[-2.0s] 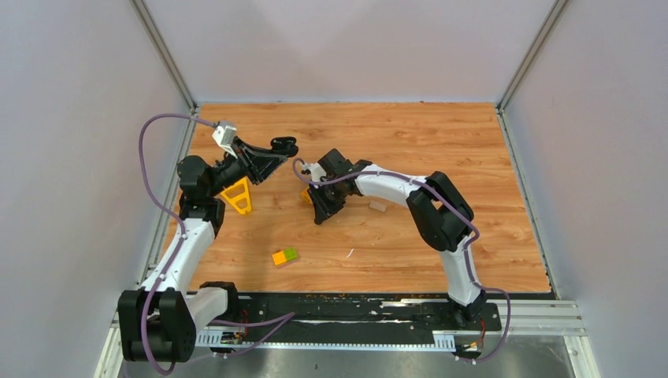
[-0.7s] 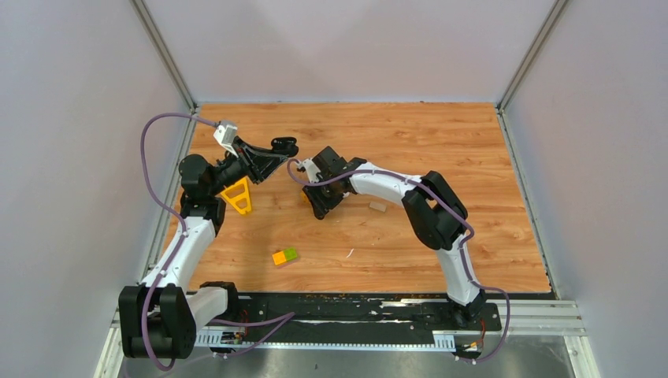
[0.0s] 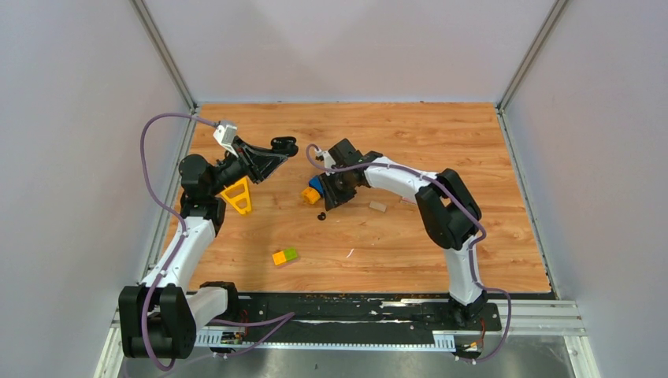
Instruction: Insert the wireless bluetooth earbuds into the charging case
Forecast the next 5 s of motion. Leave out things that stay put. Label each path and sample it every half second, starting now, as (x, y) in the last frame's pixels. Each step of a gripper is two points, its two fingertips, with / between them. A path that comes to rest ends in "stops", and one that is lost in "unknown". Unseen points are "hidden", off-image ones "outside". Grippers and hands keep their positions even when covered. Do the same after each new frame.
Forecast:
robot's right gripper: (327, 209)/(332, 206) (325, 218)/(330, 216) (320, 215)/(324, 213) (313, 209)/(316, 207) (312, 209)/(317, 207) (318, 210)/(324, 208) (319, 211)/(324, 209) (317, 213)/(321, 212) (315, 213)/(317, 212) stops

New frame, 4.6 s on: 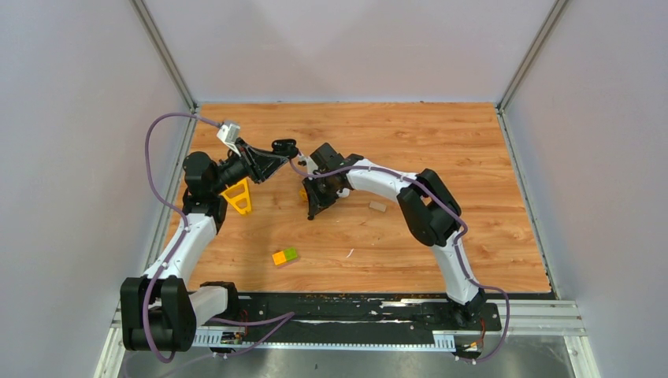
black charging case: (285, 147) (286, 144) (290, 145) (320, 173) (330, 187) (331, 190) (331, 190) (331, 189) (330, 185) (329, 182) (334, 181)
small black earbud: (310, 217) (322, 213) (342, 200) hidden hidden hidden hidden hidden hidden hidden hidden
robot's left gripper: (283, 155)/(286, 157) (283, 155)/(286, 157) (290, 153)/(292, 155) (315, 179)/(316, 183) (325, 188)/(325, 194) (327, 189)/(327, 195) (328, 190)/(328, 196) (328, 188)/(328, 194) (328, 188)/(328, 194) (329, 186)/(329, 192) (331, 179)/(332, 183)
robot's right gripper: (311, 214)/(314, 213) (315, 212)/(316, 212) (340, 196)/(340, 195) (345, 166)/(344, 165) (327, 187)/(327, 185) (327, 188)/(326, 186) (325, 184)/(325, 183) (324, 186)/(323, 182) (337, 194)/(335, 173) (334, 196)/(334, 169) (355, 193)/(360, 165)

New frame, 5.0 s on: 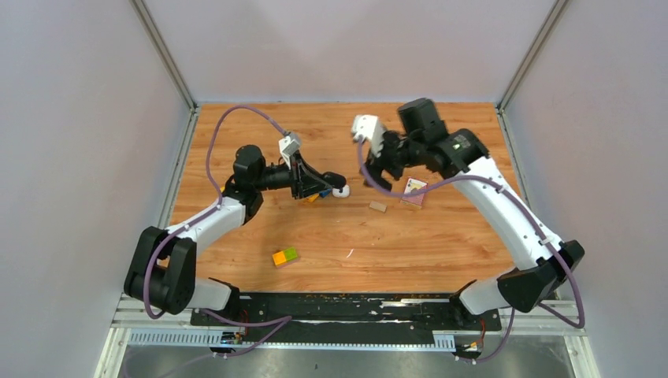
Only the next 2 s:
black charging case: (334, 181) (338, 208) (338, 228) stops
robot's left gripper: (331, 183)/(332, 187) (332, 211)/(334, 213) (332, 229)/(337, 232) (314, 212)/(327, 222) (291, 185)/(308, 197)
robot's right gripper: (365, 183)/(373, 157) (399, 183)/(415, 164) (398, 185)/(415, 165) (402, 179)/(424, 160) (404, 163)/(432, 152)

